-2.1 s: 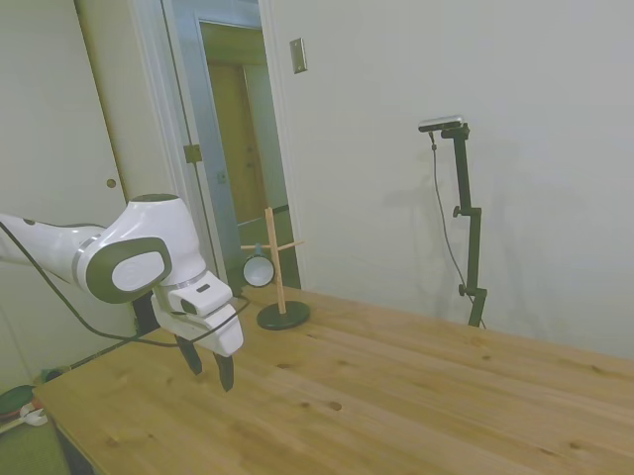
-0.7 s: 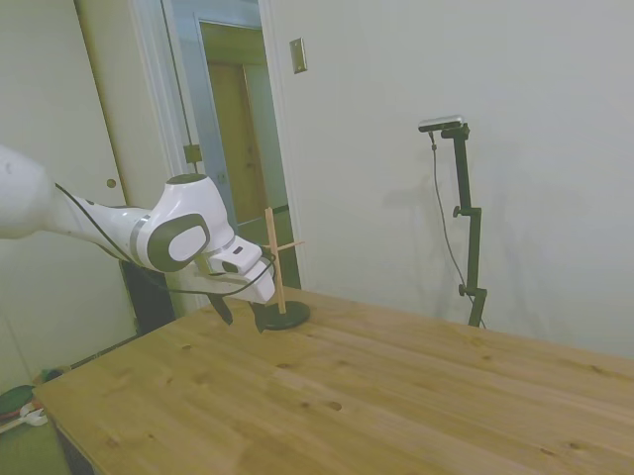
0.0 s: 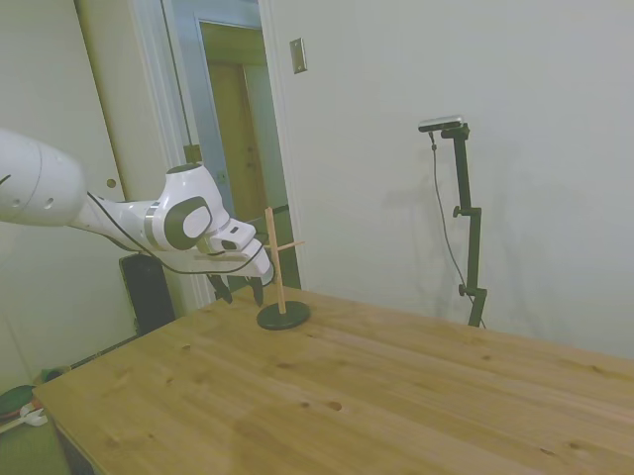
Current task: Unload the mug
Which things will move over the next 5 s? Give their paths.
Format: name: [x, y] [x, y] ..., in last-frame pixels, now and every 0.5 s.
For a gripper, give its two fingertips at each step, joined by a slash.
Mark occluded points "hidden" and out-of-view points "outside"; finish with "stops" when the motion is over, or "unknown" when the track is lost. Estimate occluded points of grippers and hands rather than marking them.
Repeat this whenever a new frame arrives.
gripper: [261, 302]/[233, 300] [260, 291]/[233, 290] [259, 294]/[232, 292] [265, 283]/[238, 285] [266, 283]/[237, 289] [262, 272]/[234, 281] [257, 272]/[229, 282] [266, 272]/[240, 283] [265, 269]/[239, 280] [264, 271]/[244, 279] [257, 273]/[249, 277]

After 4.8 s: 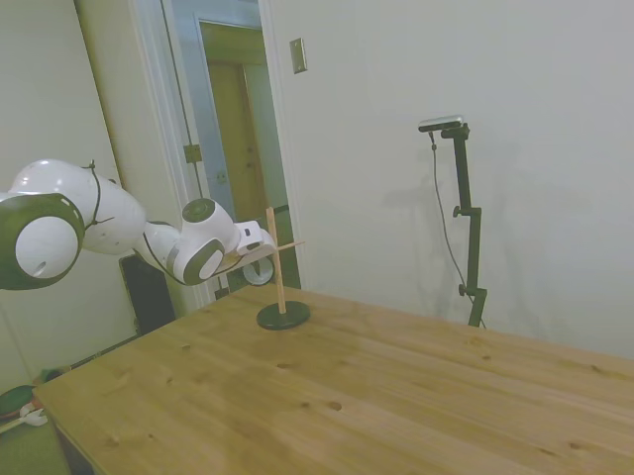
blue enamel mug: [259, 268] [262, 265] [263, 263] [257, 265] [248, 263] [239, 264] [231, 269] [233, 295] [252, 326] [253, 348] [258, 353]
gripper: [260, 273]/[247, 278] [254, 275]/[253, 275] [253, 274]/[253, 274] [249, 275]/[249, 275] [239, 270]/[239, 270] [233, 274]/[233, 274] [222, 279]/[222, 279] [223, 305]/[223, 305] [241, 332]/[241, 332] [239, 357]/[239, 357] [246, 363]/[246, 363]

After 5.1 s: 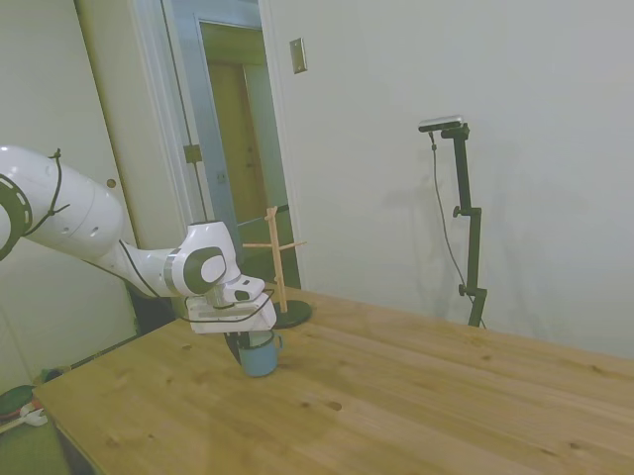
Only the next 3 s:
gripper: [246, 363]/[246, 363] [247, 362]/[247, 362] [252, 362]/[241, 362] [259, 361]/[234, 362] [258, 355]/[228, 357] [240, 339]/[208, 343] [226, 334]/[194, 337]

